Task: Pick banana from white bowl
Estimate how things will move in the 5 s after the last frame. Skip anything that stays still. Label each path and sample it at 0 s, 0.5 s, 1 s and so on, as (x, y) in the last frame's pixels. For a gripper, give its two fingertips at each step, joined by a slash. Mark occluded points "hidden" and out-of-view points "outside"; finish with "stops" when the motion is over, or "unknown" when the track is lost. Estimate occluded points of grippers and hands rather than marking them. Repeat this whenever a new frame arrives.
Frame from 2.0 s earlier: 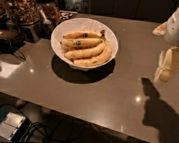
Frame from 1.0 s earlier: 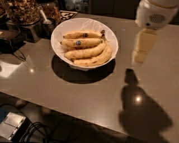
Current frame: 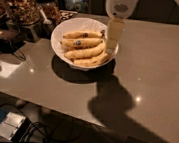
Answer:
robot gripper: (110, 52)/(112, 14) (95, 46)/(97, 11) (89, 41)/(90, 10) (87, 39)/(88, 13) (88, 43)/(89, 20) (89, 47)/(90, 25) (90, 48)/(91, 27) (90, 49)/(91, 28) stops

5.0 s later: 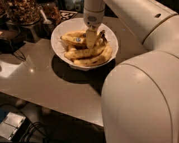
robot gripper: (90, 49)/(91, 29) (90, 49)/(91, 30) (91, 47)/(92, 35) (91, 46)/(92, 37) stops

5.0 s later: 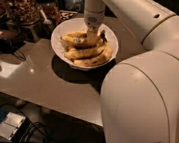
banana with blue sticker: (81, 40) (82, 41) (82, 43) (82, 44) (82, 43) (82, 43) (82, 43) (81, 42) (80, 41) (80, 39) (84, 36)
robot gripper: (91, 46)/(92, 38) (90, 48)/(92, 36) (89, 50)/(91, 34) (89, 50)/(91, 33) (89, 49)/(91, 35) (90, 48)/(92, 38) (90, 48)/(92, 38) (89, 46)/(91, 37) (88, 44)/(90, 35) (89, 42)/(91, 34) (92, 39)/(95, 31)

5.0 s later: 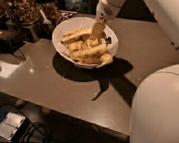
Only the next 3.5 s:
banana with blue sticker: (84, 36) (82, 32) (80, 29) (79, 27) (82, 30) (86, 33) (89, 37) (94, 39)
robot gripper: (92, 39)/(95, 31) (91, 35)/(93, 27) (89, 32)/(92, 23) (88, 30)/(91, 21) (91, 34)/(94, 24) (95, 38)/(98, 28) (100, 42)/(102, 31) (104, 46)/(106, 34)

